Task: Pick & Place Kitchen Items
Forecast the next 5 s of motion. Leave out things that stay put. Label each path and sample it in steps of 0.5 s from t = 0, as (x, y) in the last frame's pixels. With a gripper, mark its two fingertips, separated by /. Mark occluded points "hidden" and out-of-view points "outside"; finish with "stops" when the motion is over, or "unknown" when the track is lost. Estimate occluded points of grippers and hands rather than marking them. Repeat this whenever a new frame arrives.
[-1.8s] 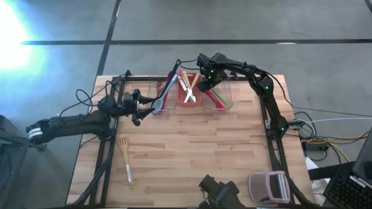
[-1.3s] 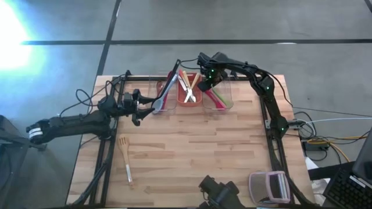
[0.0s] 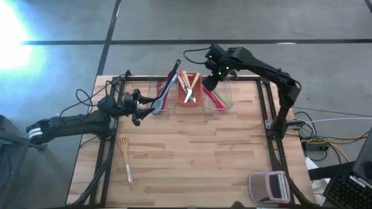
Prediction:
robot's left gripper: (154, 98)/(154, 107) (154, 99)/(154, 108) (155, 100)/(155, 108) (155, 100)/(155, 108) (156, 100)/(156, 108) (146, 103)/(146, 113) (137, 115)/(136, 125) (132, 128)/(131, 136) (126, 137)/(127, 145) (119, 146)/(126, 150) (125, 154)/(132, 155)
robot's right gripper: (208, 84)/(212, 81) (214, 88)/(214, 87) (219, 102)/(219, 102) (236, 107)/(236, 106) (241, 106)/(241, 106) stops

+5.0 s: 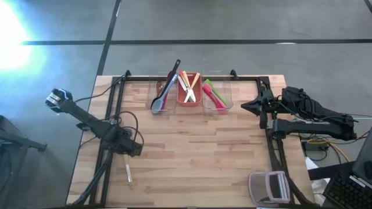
wooden slotted spoon: (126, 160) (126, 160) (126, 160) (127, 160) (127, 160) (128, 160) (131, 158) (137, 154) (142, 151) (145, 144) (147, 133)
robot's left gripper: (125, 154)/(132, 155) (120, 156)/(128, 157) (123, 157)/(130, 158) (123, 156)/(130, 155) (126, 156)/(129, 156) (128, 155)/(131, 155) (133, 152)/(136, 152) (140, 150)/(143, 150) (144, 149)/(146, 149) (147, 143)/(149, 144) (149, 135)/(151, 136)

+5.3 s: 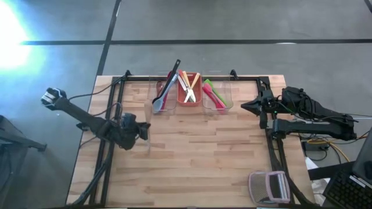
wooden slotted spoon: (148, 127) (149, 109) (151, 91) (153, 82) (157, 79) (163, 81) (163, 84) (164, 86) stops
robot's left gripper: (149, 125)/(151, 126) (148, 108)/(150, 109) (150, 88)/(152, 89) (149, 77)/(151, 79) (157, 73)/(159, 75) (163, 76)/(166, 77) (162, 80)/(164, 81) (164, 84)/(166, 85) stops

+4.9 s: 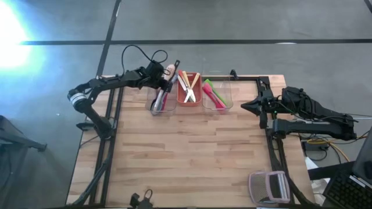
robot's left gripper: (163, 82)/(167, 84) (165, 80)/(170, 82) (161, 75)/(168, 78) (170, 79)/(175, 82) (178, 95)/(177, 106) (170, 108)/(168, 120) (153, 122)/(150, 132) (147, 125)/(144, 135) stops
robot's right gripper: (240, 106)/(240, 106) (240, 106)/(240, 106) (240, 106)/(240, 106) (240, 106)/(240, 106) (240, 106)/(240, 106) (240, 106)/(240, 106) (240, 106)/(240, 106) (240, 106)/(240, 106) (240, 106)/(240, 106) (237, 113)/(237, 112) (234, 122)/(234, 121)

